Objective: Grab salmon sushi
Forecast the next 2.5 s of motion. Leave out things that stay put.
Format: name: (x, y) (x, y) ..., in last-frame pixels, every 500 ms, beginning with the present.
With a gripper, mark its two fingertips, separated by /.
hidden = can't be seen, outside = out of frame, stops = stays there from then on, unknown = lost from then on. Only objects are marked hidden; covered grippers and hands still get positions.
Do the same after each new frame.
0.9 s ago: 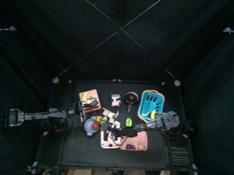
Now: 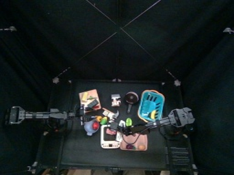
left gripper: (90, 122)/(90, 111) (91, 128)/(93, 116) (94, 132)/(98, 120) (98, 135)/(102, 122) (100, 135)/(103, 123) (102, 136)/(105, 124)
right gripper: (113, 136)/(116, 124) (118, 135)/(120, 123) (121, 134)/(122, 122) stops

